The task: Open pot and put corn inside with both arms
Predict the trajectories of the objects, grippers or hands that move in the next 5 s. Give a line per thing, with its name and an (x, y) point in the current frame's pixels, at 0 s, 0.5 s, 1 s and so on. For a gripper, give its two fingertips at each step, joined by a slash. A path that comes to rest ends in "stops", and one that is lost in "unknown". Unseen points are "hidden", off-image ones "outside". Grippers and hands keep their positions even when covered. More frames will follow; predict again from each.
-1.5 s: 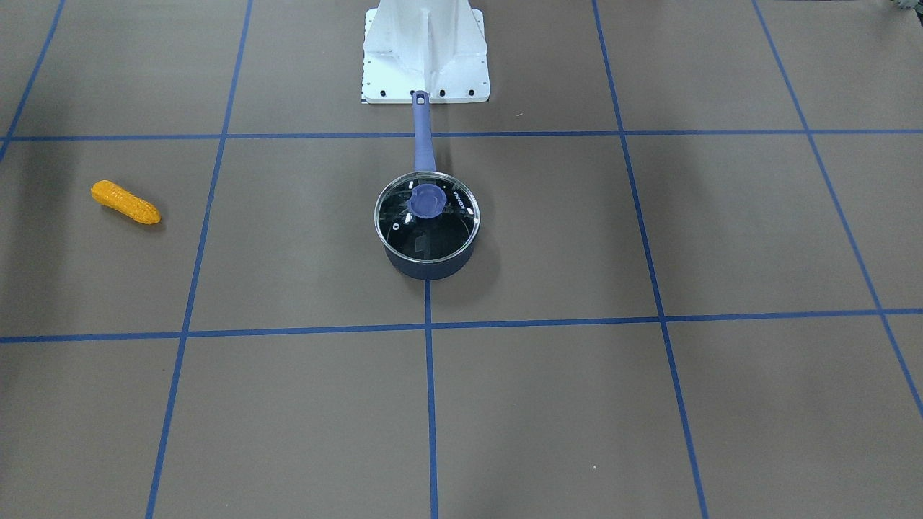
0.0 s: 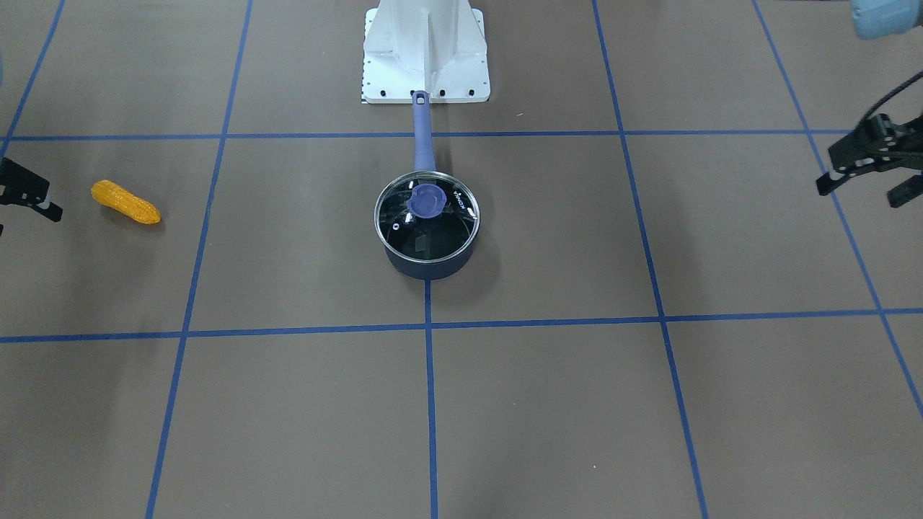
robot's left gripper: (897, 201)/(831, 190) (735, 178)/(671, 172) (621, 174)/(558, 173) (543, 180)/(480, 184) (494, 191)/(433, 197) (474, 210)/(417, 217) (468, 216)/(412, 222) (465, 214)/(411, 221) (455, 210)/(402, 216) (456, 213)/(410, 217) (450, 211)/(413, 213)
robot's right gripper: (56, 220)/outside (128, 201)/(73, 217) (144, 184)/(94, 208) (150, 182)/(101, 207) (146, 188)/(99, 214) (143, 194)/(108, 213) (140, 197)/(117, 210) (138, 197)/(122, 206) (128, 196)/(111, 206) (124, 200)/(107, 210) (132, 207)/(115, 217)

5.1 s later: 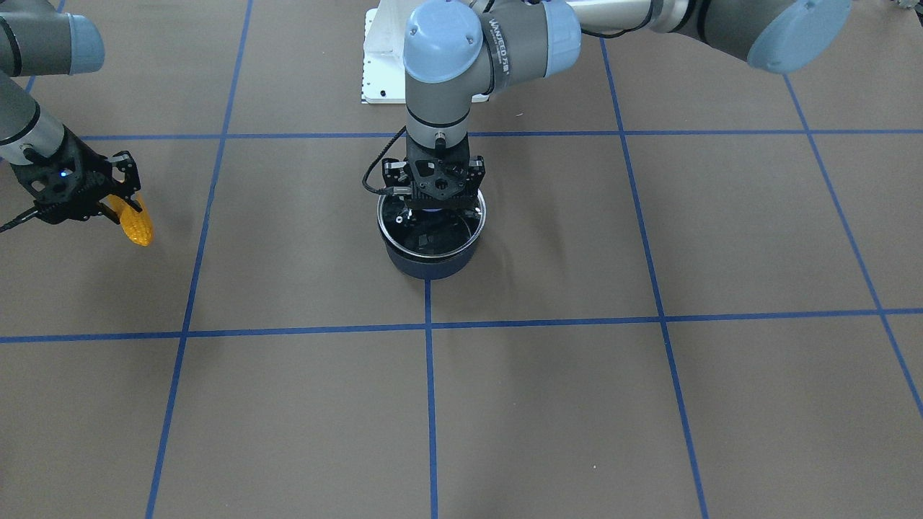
yellow corn cob: (128, 219) (195, 216) (261, 212) (321, 196) (362, 185) (385, 184) (407, 184) (414, 190) (419, 199) (422, 212) (424, 226)
glass lid with blue knob: (431, 215) (539, 226) (647, 238) (711, 243) (740, 246) stops
robot's left gripper: (453, 210)/(415, 211) (532, 216)/(493, 214) (667, 232)/(627, 225) (747, 250)/(709, 240) (769, 243)/(734, 232) (773, 248)/(739, 237) (772, 250)/(738, 238) (781, 245)/(734, 228) (797, 240)/(750, 222) (803, 237)/(756, 219) (818, 232)/(771, 214)
robot's right gripper: (137, 211)/(119, 221) (179, 222)/(160, 232) (265, 206)/(245, 215) (334, 185)/(315, 193) (378, 171)/(359, 178) (404, 175)/(386, 181) (413, 175)/(395, 181) (423, 183)/(404, 189) (425, 198)/(407, 204) (428, 219)/(410, 224) (439, 220)/(396, 233)

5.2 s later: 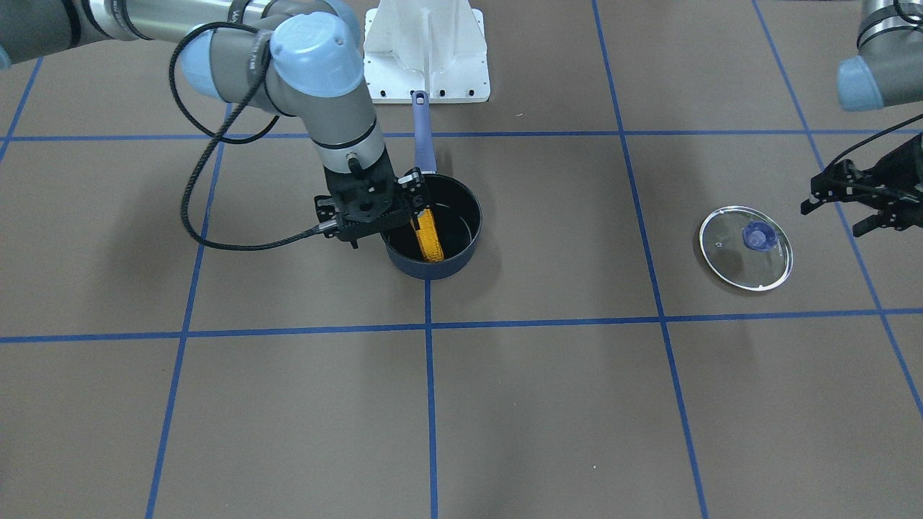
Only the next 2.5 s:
robot's left gripper: (852, 230)/(803, 210) outside/(895, 197) outside outside outside outside
robot's right gripper: (415, 230)/(359, 247) (261, 260)/(197, 282) (11, 262)/outside outside outside outside

